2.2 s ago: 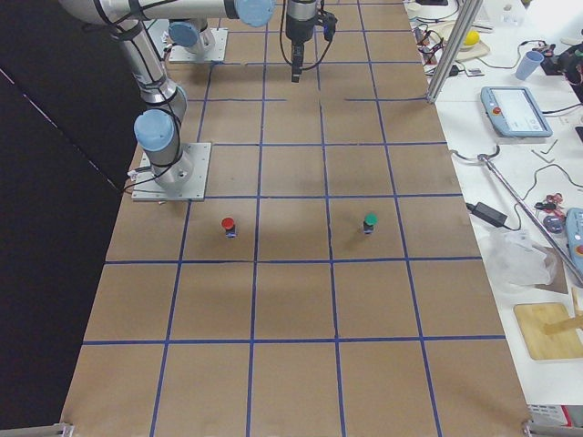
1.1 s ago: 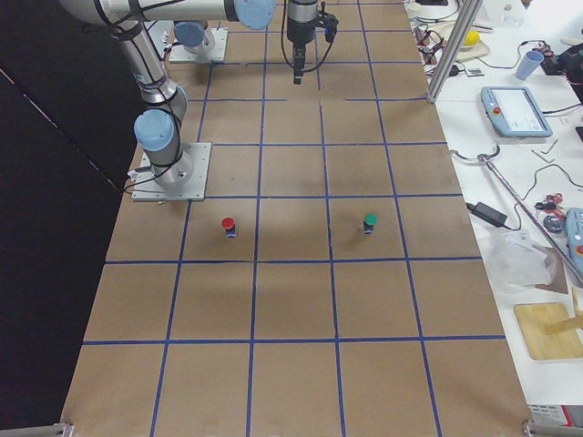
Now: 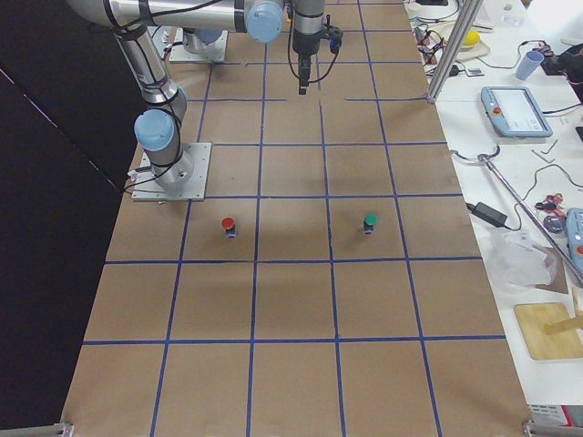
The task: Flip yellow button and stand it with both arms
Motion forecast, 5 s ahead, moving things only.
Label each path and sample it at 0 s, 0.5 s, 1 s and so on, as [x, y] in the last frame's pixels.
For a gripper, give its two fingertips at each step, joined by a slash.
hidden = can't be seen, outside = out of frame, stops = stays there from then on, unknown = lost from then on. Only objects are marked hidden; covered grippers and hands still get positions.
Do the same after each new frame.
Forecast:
robot's left gripper: outside/[300, 1] [306, 1]/[297, 7] [300, 7]/[290, 13] [299, 9]/[289, 15] [295, 12]/[289, 16] [293, 13]/[290, 16] [288, 16]/[285, 17] [291, 22]/[289, 20] [291, 18]/[291, 12] [292, 0]/outside outside
robot's right gripper: [302, 78]/[302, 94] [295, 76]/[294, 92] [295, 67]/[293, 84] [295, 50]/[294, 69] [295, 52]/[294, 70] [296, 54]/[294, 72] [296, 55]/[295, 73] [299, 54]/[294, 72] [309, 40]/[294, 58] [322, 21]/[301, 39] [326, 3]/[301, 17]

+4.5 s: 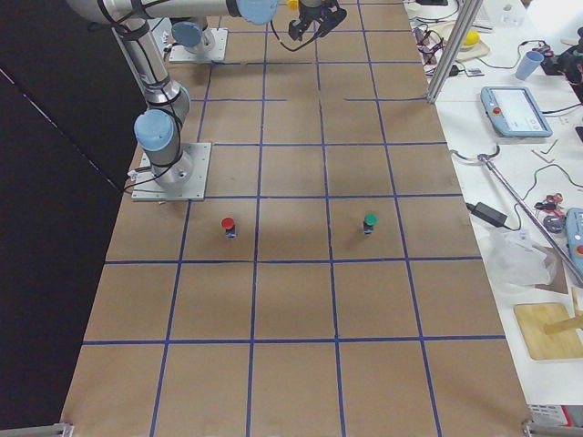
yellow push button: [293, 4] hidden hidden hidden hidden hidden hidden hidden hidden hidden [303, 124]
robot's left gripper: [292, 2]/outside outside outside outside outside outside outside outside outside [296, 12]/[294, 0] [302, 7]/[300, 8]
robot's right gripper: [322, 23]/[300, 40] [326, 4]/[301, 18] outside/[296, 8] outside/[287, 5] outside/[283, 2] outside/[283, 1] outside outside [306, 5]/[295, 10] [309, 51]/[301, 60] [310, 107]/[307, 117]

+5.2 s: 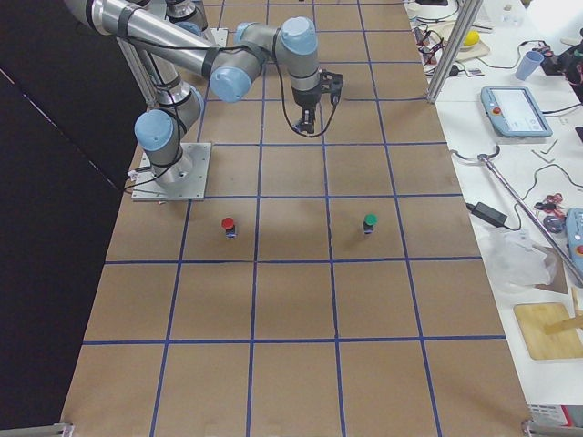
yellow push button: [303, 124] [306, 157] [309, 191] [314, 216] [309, 218] [304, 220] stops
robot's left gripper: [305, 1]/[303, 5] outside outside outside outside outside outside outside/[300, 2] outside/[300, 0] outside outside
robot's right gripper: [312, 123]/[311, 133] [314, 153]/[316, 162] [318, 186]/[321, 195] [323, 210]/[326, 218] [316, 216]/[319, 224] [312, 215]/[315, 224] [310, 216]/[312, 225] [306, 214]/[309, 230] [302, 207]/[304, 229] [304, 185]/[304, 208] [313, 139]/[310, 162]

